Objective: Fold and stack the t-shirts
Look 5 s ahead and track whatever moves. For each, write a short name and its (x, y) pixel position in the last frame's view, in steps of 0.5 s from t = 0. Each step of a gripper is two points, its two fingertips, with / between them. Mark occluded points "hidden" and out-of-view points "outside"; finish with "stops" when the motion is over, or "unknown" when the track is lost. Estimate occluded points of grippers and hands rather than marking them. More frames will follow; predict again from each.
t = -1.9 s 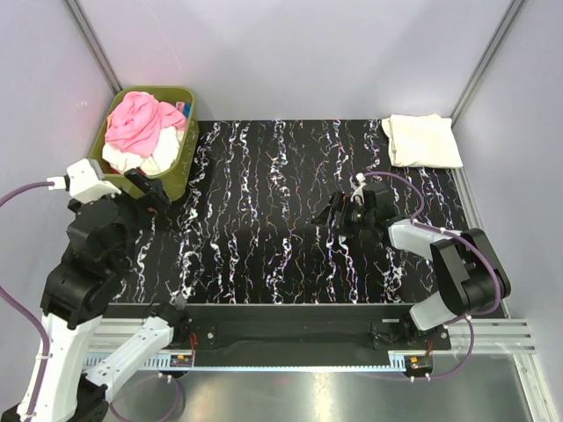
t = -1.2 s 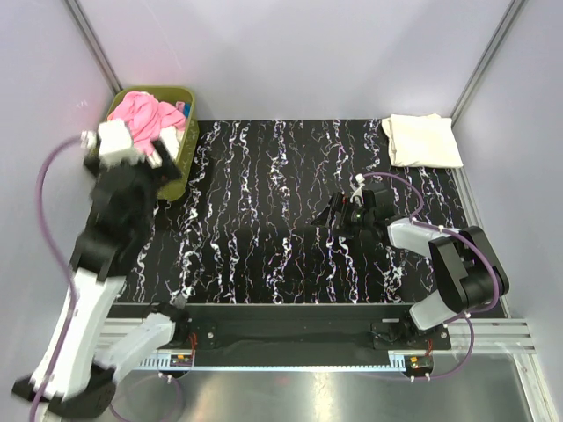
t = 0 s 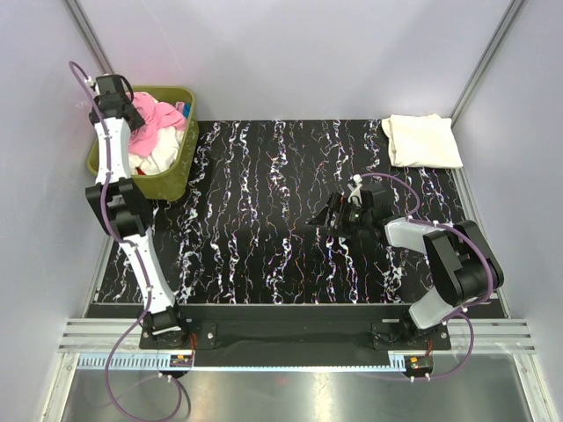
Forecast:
pink t-shirt: (146, 122) (191, 90) (252, 185) (268, 236) (274, 258) (274, 258) (275, 258) (271, 247) stops
robot's left gripper: (130, 130)/(138, 125) (188, 73)/(189, 73) (198, 107)/(221, 102) (210, 224)/(233, 219) (240, 275)/(263, 273) (262, 295)/(285, 296) (279, 283)/(279, 283) (207, 239)/(210, 238) (215, 259)/(239, 258) (270, 292)/(292, 297) (275, 293)/(293, 299)
robot's right gripper: (310, 223)/(328, 231) (311, 223)/(328, 231) (331, 210)/(351, 220) (335, 224)/(357, 236) (318, 257)/(343, 265) (323, 260)/(336, 264) (334, 260)/(334, 260) (349, 241)/(349, 241) (346, 235)/(367, 243) (353, 237)/(376, 245) (354, 242)/(377, 250)

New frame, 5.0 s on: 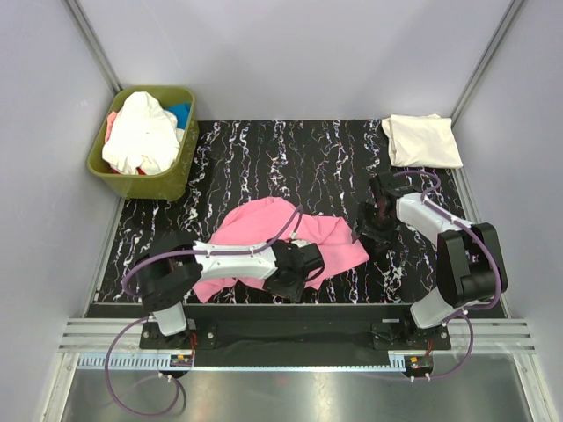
pink t-shirt: (274, 247) (274, 247) (274, 245) (274, 244) (273, 244) (270, 239) (268, 226) (283, 213) (292, 233) (307, 232) (312, 235)
robot's left gripper: (276, 293)/(292, 299) (284, 293)/(284, 293) (250, 245)/(250, 245) (239, 251)/(239, 251) (228, 247)/(228, 247) (220, 244)/(220, 244) (187, 178)/(187, 178) (101, 169)/(101, 169) (75, 128)/(75, 128) (206, 110)/(228, 115) (200, 146)/(232, 148)
robot's right gripper: (354, 242)/(377, 250) (353, 243)/(375, 251) (356, 258)/(375, 268) (358, 261)/(364, 264) (355, 252)/(370, 260) (362, 253)/(362, 253) (373, 165)/(373, 165) (472, 156)/(472, 156) (487, 123)/(487, 123) (384, 159)/(408, 164) (372, 162)/(401, 171)

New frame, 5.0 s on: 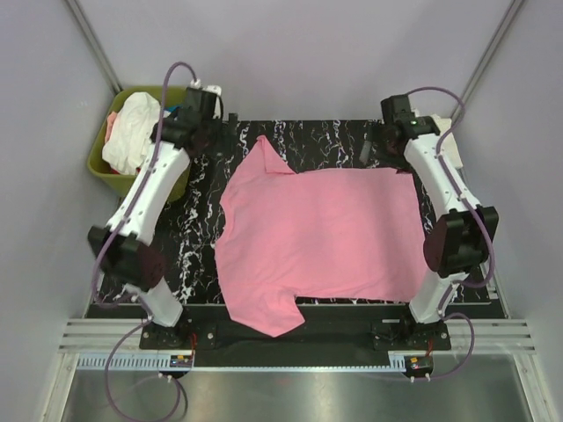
robot's left gripper: (199, 149)/(232, 150) (222, 254)/(245, 252) (227, 266)/(246, 261) (237, 258)/(252, 253) (237, 263)/(246, 260) (239, 264)/(245, 261) (240, 264)/(244, 262) (240, 263)/(244, 262) (240, 264)/(243, 262) (240, 263)/(243, 262) (237, 224)/(255, 220)
robot's right gripper: (367, 163)/(396, 171) (283, 149)/(299, 149) (261, 165)/(277, 165) (253, 163)/(267, 162) (258, 170)/(267, 169) (273, 168)/(282, 165) (281, 167)/(285, 166) (285, 162)/(285, 162) (310, 144)/(310, 144) (304, 138)/(328, 136) (321, 139)/(348, 142)

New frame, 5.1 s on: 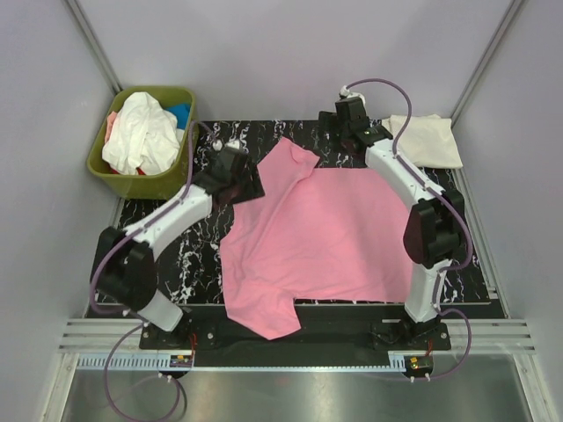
pink t-shirt: (317, 236) (317, 236) (315, 234) (309, 229) (309, 229) (307, 229) (300, 224) stops
robot's left gripper: (245, 197)/(262, 192) (258, 175)/(273, 171) (247, 166)/(262, 160) (219, 155)/(236, 147) (235, 150)/(255, 142) (242, 174)/(260, 168) (216, 172)/(234, 164) (209, 173)/(230, 167) (219, 275)/(241, 273) (231, 312)/(253, 308) (238, 316)/(261, 311)
robot's right gripper: (318, 144)/(346, 147) (324, 209)/(350, 212) (326, 210)/(353, 214) (328, 208)/(355, 212) (356, 171)/(382, 179) (352, 176)/(376, 182) (342, 168)/(364, 175) (338, 170)/(362, 177) (347, 200)/(374, 211) (350, 239)/(374, 254) (351, 239)/(375, 253)

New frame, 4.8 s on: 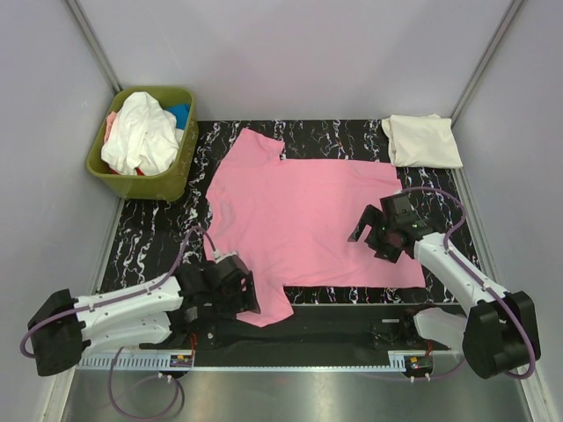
pink t-shirt: (299, 223) (300, 223) (301, 221) (302, 221) (302, 221) (302, 221) (301, 221) (302, 217) (303, 206) (304, 200) (304, 197)
robot's left gripper: (236, 315)/(259, 310) (251, 316)/(256, 315) (255, 298)/(256, 298) (256, 292)/(256, 292) (258, 293)/(258, 293) (256, 294)/(257, 294) (253, 296)/(254, 296) (248, 284)/(248, 284) (242, 241)/(242, 241) (241, 212)/(242, 211) (237, 202)/(237, 202)
robot's right gripper: (350, 239)/(375, 254) (352, 241)/(377, 255) (399, 237)/(417, 264) (427, 264)/(431, 294) (417, 266)/(421, 292) (412, 259)/(417, 282) (412, 269)/(412, 269) (408, 262)/(408, 262) (408, 227)/(408, 227) (407, 214)/(407, 214) (403, 214)/(403, 214)

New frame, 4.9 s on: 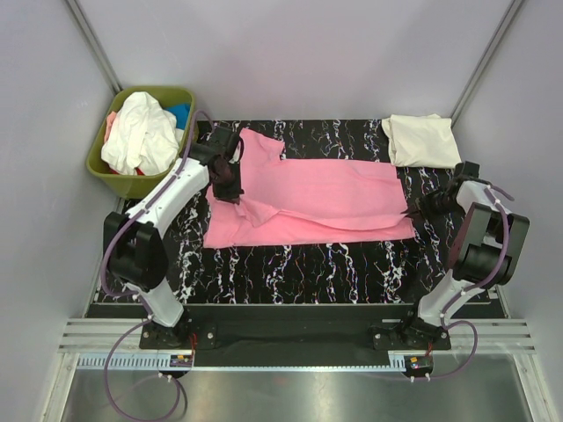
robot's left gripper: (237, 202)/(238, 202) (234, 207)/(236, 207) (217, 186)/(229, 183) (221, 237)/(229, 235) (225, 244)/(232, 241) (221, 250)/(227, 247) (218, 245)/(226, 242) (220, 241)/(227, 238) stops
robot's right gripper: (404, 215)/(404, 215) (402, 215)/(403, 218) (410, 187)/(419, 206) (359, 216)/(367, 222) (309, 214)/(317, 215) (306, 217)/(314, 218) (300, 225)/(307, 226) (298, 221)/(306, 222) (305, 211)/(313, 211) (317, 179)/(326, 179) (328, 214)/(332, 214)

